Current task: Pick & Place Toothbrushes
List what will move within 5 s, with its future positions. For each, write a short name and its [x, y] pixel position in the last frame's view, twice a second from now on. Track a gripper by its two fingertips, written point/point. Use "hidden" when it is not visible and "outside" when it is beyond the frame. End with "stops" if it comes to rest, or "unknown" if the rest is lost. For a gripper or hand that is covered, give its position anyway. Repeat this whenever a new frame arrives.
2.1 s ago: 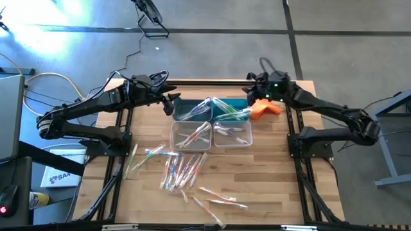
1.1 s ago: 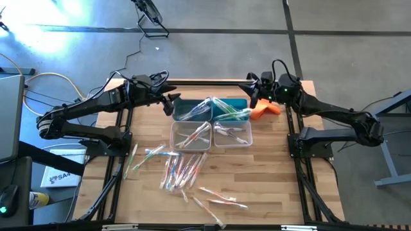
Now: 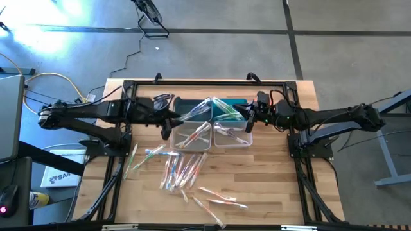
green wrapped toothbrush: [148, 157] [148, 157] [148, 157] [148, 157] [148, 157] [148, 157] [148, 157] [149, 157] [150, 158] [152, 158] [158, 146]
robot's left gripper: [181, 116]/[183, 122] [178, 135]/[180, 140] [147, 136]/[151, 142] [142, 141]/[147, 147] [142, 152]/[146, 157] [140, 156]/[144, 161] [141, 158]/[145, 163] [144, 159]/[149, 163] [144, 160]/[146, 162] [147, 162]/[147, 163] [148, 157]/[149, 158]

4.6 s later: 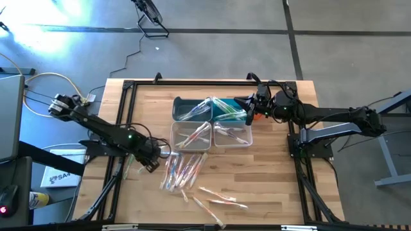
green wrapped toothbrush: [152, 158] [159, 143] [166, 128] [171, 122] [186, 113] [197, 105] [205, 100] [206, 102] stops
robot's left gripper: [148, 162]/[149, 163] [151, 154]/[151, 155] [163, 136]/[164, 136] [173, 127]/[173, 128] [184, 115]/[184, 116] [200, 108]/[200, 108] [205, 106]/[205, 107] stops
robot's right gripper: [234, 98]/[234, 98] [234, 98]/[234, 98] [234, 98]/[234, 98] [234, 98]/[234, 98] [233, 97]/[233, 97] [226, 100]/[226, 100] [219, 100]/[220, 99] [214, 105]/[215, 98] [207, 108]/[208, 101] [205, 107]/[206, 101] [205, 104]/[205, 103]

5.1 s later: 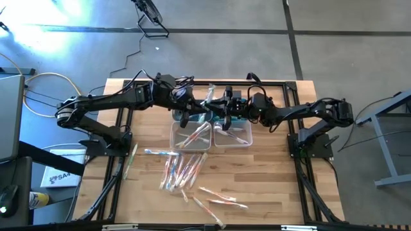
green wrapped toothbrush: [207, 104] [207, 104] [207, 103] [214, 100] [227, 98] [233, 100] [229, 105] [225, 109] [227, 112] [229, 112] [231, 112]
robot's left gripper: [207, 109]/[207, 110] [207, 107]/[207, 110] [206, 105]/[206, 112] [194, 100]/[195, 108] [183, 98]/[185, 105] [183, 97]/[185, 105] [183, 98]/[185, 104] [181, 100]/[184, 106] stops
robot's right gripper: [205, 104]/[205, 103] [205, 104]/[206, 103] [206, 103]/[206, 102] [210, 98]/[210, 97] [226, 94]/[226, 93] [233, 98]/[233, 98] [228, 106]/[228, 106] [226, 108]/[226, 108] [229, 110]/[229, 109] stops

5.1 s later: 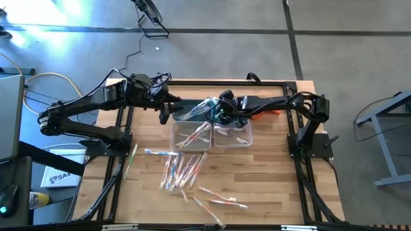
robot's left gripper: [181, 100]/[183, 107] [181, 101]/[183, 107] [181, 101]/[183, 107] [181, 101]/[183, 107] [180, 102]/[182, 108] [180, 101]/[182, 108] [181, 101]/[183, 107] [178, 99]/[179, 107] [160, 100]/[161, 108] [167, 108]/[168, 114] [172, 116]/[171, 124]
robot's right gripper: [230, 110]/[229, 108] [231, 110]/[230, 108] [230, 107]/[229, 104] [227, 107]/[227, 103] [220, 107]/[221, 103] [217, 106]/[217, 103] [217, 106]/[217, 102] [216, 105]/[217, 102] [215, 104]/[216, 100] [225, 102]/[225, 98] [252, 99]/[252, 96]

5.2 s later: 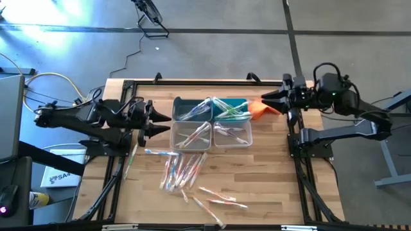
robot's left gripper: [172, 119]/[171, 127] [170, 122]/[170, 130] [170, 127]/[170, 133] [159, 139]/[160, 142] [155, 140]/[156, 143] [157, 140]/[158, 143] [154, 139]/[155, 147] [155, 146]/[156, 153] [159, 149]/[159, 155] stops
robot's right gripper: [261, 101]/[260, 97] [257, 103]/[257, 100] [245, 107]/[245, 104] stops

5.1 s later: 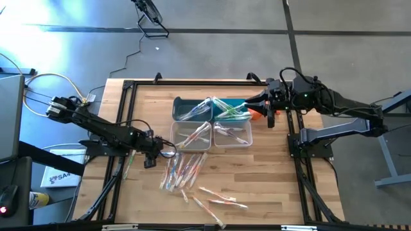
blue wrapped toothbrush: [162, 153] [163, 152] [167, 153] [178, 152] [184, 140] [188, 126] [194, 113] [195, 107] stops
robot's left gripper: [157, 149]/[158, 156] [157, 153]/[157, 155] [157, 156]/[157, 157] [165, 155]/[165, 155] [177, 140]/[177, 140] [178, 131]/[178, 131] [181, 118]/[181, 118] [185, 111]/[185, 112] [187, 101]/[187, 101] [189, 108]/[189, 108] [188, 104]/[188, 104]

